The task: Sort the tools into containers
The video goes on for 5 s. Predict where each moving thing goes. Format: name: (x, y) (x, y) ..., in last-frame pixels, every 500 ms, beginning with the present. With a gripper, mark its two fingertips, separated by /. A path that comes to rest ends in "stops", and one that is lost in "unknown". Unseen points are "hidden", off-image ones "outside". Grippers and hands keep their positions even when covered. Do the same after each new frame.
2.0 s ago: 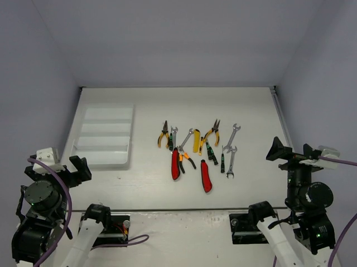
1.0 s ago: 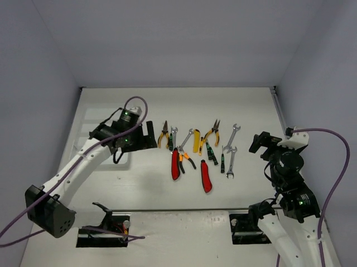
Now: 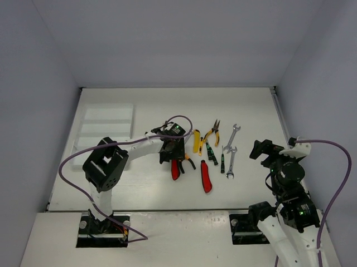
red utility knife: (176, 164) (177, 164) (171, 159) (125, 138) (98, 139) (95, 136) (98, 140) (96, 139) (95, 140) stops
robot's left gripper: (171, 161)/(181, 160) (175, 161)/(180, 161) (170, 156)/(174, 155) (125, 134)/(128, 131) (93, 140)/(94, 135) (90, 138)/(91, 134) (93, 142)/(94, 138) (91, 140)/(92, 136) (88, 144)/(91, 133) (116, 124)/(127, 115) (180, 159)/(195, 158)

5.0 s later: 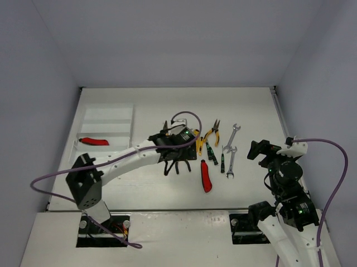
red utility knife: (206, 176) (206, 176) (203, 172) (174, 148) (123, 136) (109, 136) (113, 139) stops
robot's left gripper: (175, 156)/(191, 155) (196, 171)/(211, 171) (204, 174)/(207, 174) (182, 155)/(187, 154) (112, 133)/(114, 129) (108, 137)/(110, 134) (110, 141)/(113, 134) (109, 134)/(115, 123) (141, 120)/(154, 117) (184, 131)/(194, 132) (192, 137)/(199, 139)
robot's right gripper: (253, 141)/(274, 146) (254, 141)/(276, 147) (255, 141)/(276, 147) (255, 141)/(276, 147) (255, 141)/(277, 147) (255, 141)/(277, 147) (255, 141)/(277, 147) (254, 140)/(276, 146) (241, 130)/(263, 135) (245, 134)/(266, 139) (242, 140)/(263, 144)

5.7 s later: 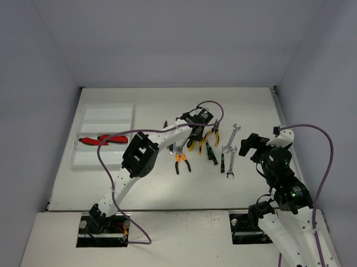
large yellow utility knife: (194, 140) (166, 129) (116, 125) (96, 135) (99, 137) stops
slim yellow utility knife: (201, 146) (201, 146) (201, 146) (201, 146) (201, 146) (201, 146) (201, 146) (201, 146) (201, 146) (123, 117) (116, 125)
robot's left gripper: (193, 139)/(195, 139) (172, 118)/(174, 118) (100, 132)/(101, 130) (95, 138)/(95, 136) (91, 139)/(94, 130) (153, 124)/(162, 121) (192, 144)/(201, 146) (198, 145)/(205, 147) (198, 144)/(199, 144) (155, 116)/(156, 116) (107, 127)/(108, 126)

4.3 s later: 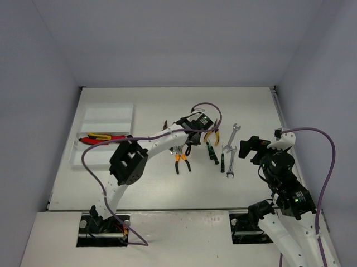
slim yellow utility knife: hidden (121, 120) (110, 131) (113, 141) stops
orange and black pliers: (181, 159) (181, 159) (181, 159) (181, 159) (181, 159) (181, 159) (181, 159) (181, 159) (158, 152) (106, 151) (92, 153)
robot's left gripper: (189, 141)/(190, 141) (117, 120)/(118, 119) (104, 131)/(105, 130) (109, 143)/(109, 140) (115, 136)/(119, 130) (165, 150)/(172, 150) (175, 161)/(180, 161) (178, 161)/(178, 161) (158, 152)/(159, 152) (101, 152)/(101, 152) (89, 157)/(90, 157)

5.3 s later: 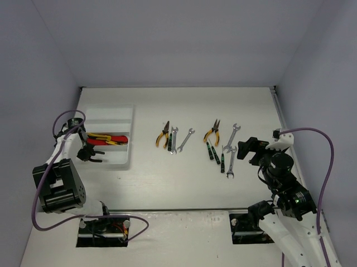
yellow-handled pliers: (164, 135) (164, 135) (164, 135) (164, 135) (164, 135) (164, 135) (160, 133) (151, 127) (124, 142) (108, 154) (110, 154)
green and black screwdriver: (170, 140) (170, 140) (170, 140) (170, 140) (170, 140) (170, 140) (174, 137) (182, 130) stops
robot's left gripper: (88, 159)/(88, 158) (88, 160)/(89, 159) (85, 158)/(89, 153) (125, 125)/(131, 124) (154, 129)/(163, 130) (159, 136)/(164, 137) (161, 136)/(162, 136) (146, 129)/(147, 129) (107, 150)/(108, 150) (105, 158)/(105, 158) (108, 158)/(109, 156)

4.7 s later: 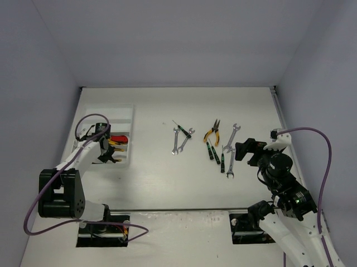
yellow-handled needle-nose pliers: (214, 132) (214, 132) (214, 132) (214, 132) (214, 132) (214, 132) (213, 130) (200, 126) (191, 140) (187, 145) (186, 146)
robot's left gripper: (107, 158)/(108, 157) (108, 159)/(111, 153) (102, 142)/(108, 136) (103, 145)/(118, 141) (110, 149)/(124, 147) (110, 149)/(125, 147) (120, 149)/(133, 148) (152, 141)/(164, 141) (175, 135)/(184, 134) (178, 133)/(184, 131) (184, 132)/(185, 132)
robot's right gripper: (236, 143)/(257, 145) (236, 143)/(257, 145) (230, 142)/(250, 144) (219, 134)/(228, 134) (217, 136)/(222, 136) (218, 136)/(218, 137) (216, 131)/(217, 131) (203, 132)/(204, 131) (194, 145)/(195, 144) (190, 147)/(191, 146) (189, 149)/(190, 148)

